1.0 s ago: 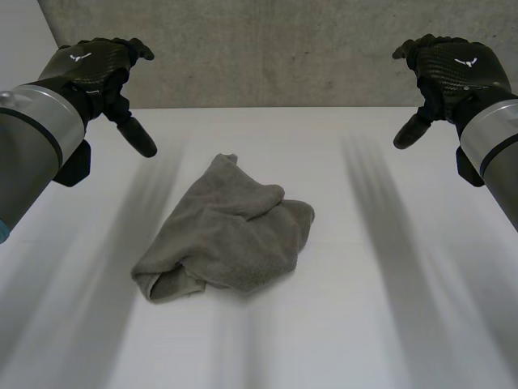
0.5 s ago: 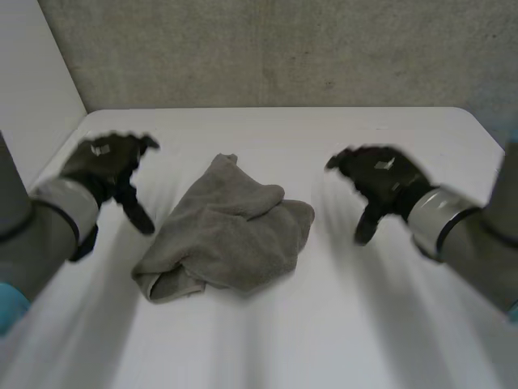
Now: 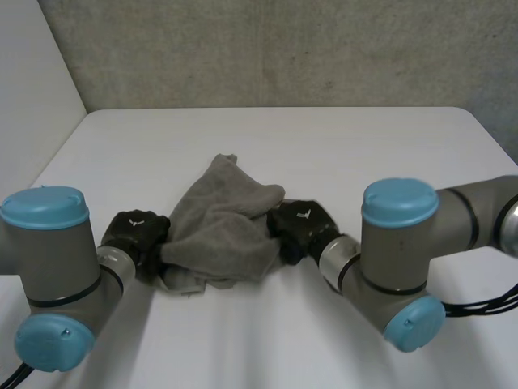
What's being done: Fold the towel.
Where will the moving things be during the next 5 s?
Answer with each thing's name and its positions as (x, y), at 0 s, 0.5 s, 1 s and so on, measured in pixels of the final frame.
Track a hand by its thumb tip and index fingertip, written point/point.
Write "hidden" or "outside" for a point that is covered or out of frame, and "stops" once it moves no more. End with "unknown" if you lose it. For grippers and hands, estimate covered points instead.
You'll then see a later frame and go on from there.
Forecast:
gray towel: (221, 232) (305, 169) (303, 191) (300, 214) (298, 237) (304, 233) (300, 234) (302, 232) (297, 230) (292, 228) (290, 157)
left robot hand: (157, 268)/(165, 241) (151, 169)/(166, 120) (173, 204)/(186, 148) (195, 239)/(206, 177) (217, 275)/(227, 205) (215, 265)/(221, 197) (214, 244)/(221, 170) (235, 241)/(233, 174) (203, 233)/(206, 186) (171, 226)/(178, 197) (159, 231)/(169, 210)
right robot hand: (287, 259)/(273, 233) (392, 119)/(380, 100) (392, 161)/(378, 140) (392, 203)/(376, 179) (392, 246)/(374, 219) (391, 217)/(375, 163) (401, 259)/(365, 190) (402, 224)/(384, 197) (408, 212)/(393, 191) (414, 200)/(402, 185) (411, 202)/(401, 191)

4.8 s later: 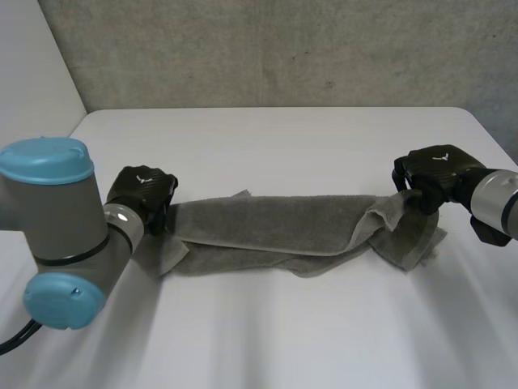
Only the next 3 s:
gray towel: (291, 232) (287, 45) (273, 160) (271, 213) (276, 220) stops
left robot hand: (159, 231)/(169, 210) outside (164, 250)/(180, 226) (165, 256)/(183, 228) (165, 260)/(185, 229) stops
right robot hand: (411, 202)/(401, 191) outside (425, 207)/(419, 193) (421, 236)/(407, 199) (417, 277)/(390, 225) (417, 290)/(388, 245) (416, 288)/(395, 254)

